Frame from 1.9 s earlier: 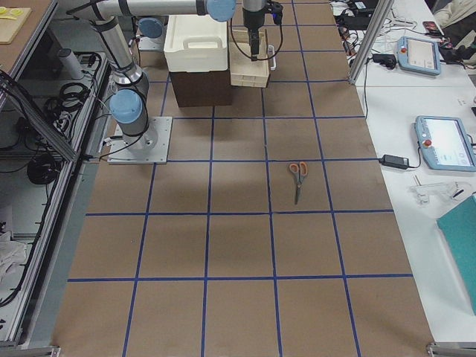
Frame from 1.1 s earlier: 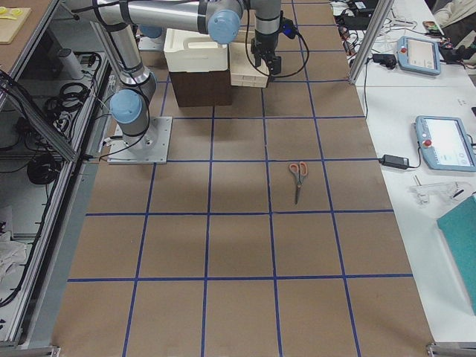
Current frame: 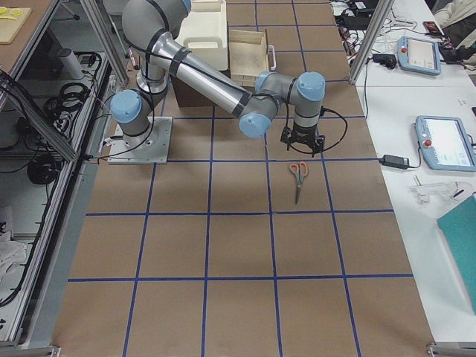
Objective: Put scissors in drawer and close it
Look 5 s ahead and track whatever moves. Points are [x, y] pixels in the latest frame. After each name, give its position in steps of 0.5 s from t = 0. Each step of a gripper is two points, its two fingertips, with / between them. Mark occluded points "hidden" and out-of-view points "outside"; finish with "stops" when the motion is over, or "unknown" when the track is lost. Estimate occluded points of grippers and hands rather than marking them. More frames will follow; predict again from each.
orange-handled scissors: [298, 179] [298, 179] [298, 179] [298, 179] [298, 179] [299, 172] [302, 159] [302, 142] [288, 91] [275, 49] [265, 47]
robot's right gripper: [289, 148]/[312, 155] [289, 164]/[311, 170] [287, 172]/[307, 177] [290, 177]/[310, 180] [291, 180]/[309, 183] [292, 184]/[304, 186] [296, 180]/[302, 181] [299, 146]/[306, 147] [288, 92]/[295, 93] [273, 55]/[279, 55] [256, 43]/[262, 42]

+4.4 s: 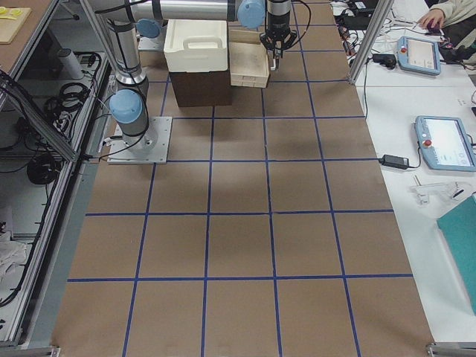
orange-handled scissors: [277, 49] [267, 47] [257, 46] [249, 46] [249, 51] [248, 57] stops
robot's right gripper: [276, 60]/[282, 60] [259, 43]/[265, 43] [247, 46]/[253, 46] [247, 51]/[252, 51] [247, 56]/[252, 55] [247, 58]/[252, 58] [242, 51]/[258, 51] [250, 37]/[269, 39] [264, 45]/[277, 54] [267, 57]/[275, 71] [266, 58]/[269, 74]

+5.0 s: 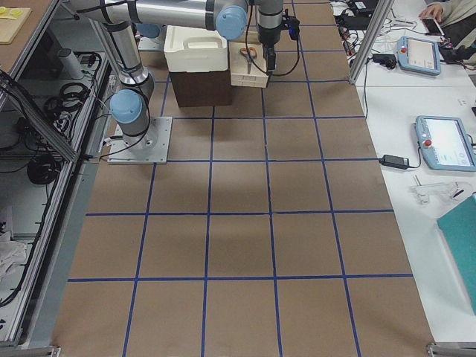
wooden drawer with white handle: [250, 58] [250, 58] [250, 58] [250, 58] [250, 58] [250, 58] [250, 58] [250, 58] [248, 58] [240, 57] [228, 57]
robot's left gripper: outside outside outside outside outside/[267, 2] [282, 14]/[284, 24] [283, 35]/[285, 45] [280, 46]/[282, 56] [276, 49]/[278, 59] [264, 46]/[265, 57] [246, 44]/[247, 54]
robot's right gripper: [266, 59]/[269, 74] [266, 56]/[268, 72] [264, 54]/[265, 70] [260, 49]/[262, 64] stops

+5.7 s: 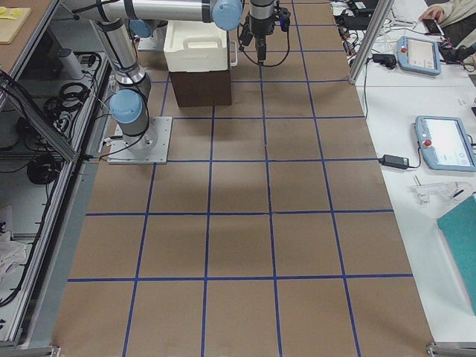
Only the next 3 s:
robot's left gripper: [240, 41]/[240, 50] [255, 15]/[255, 24] outside outside outside stops

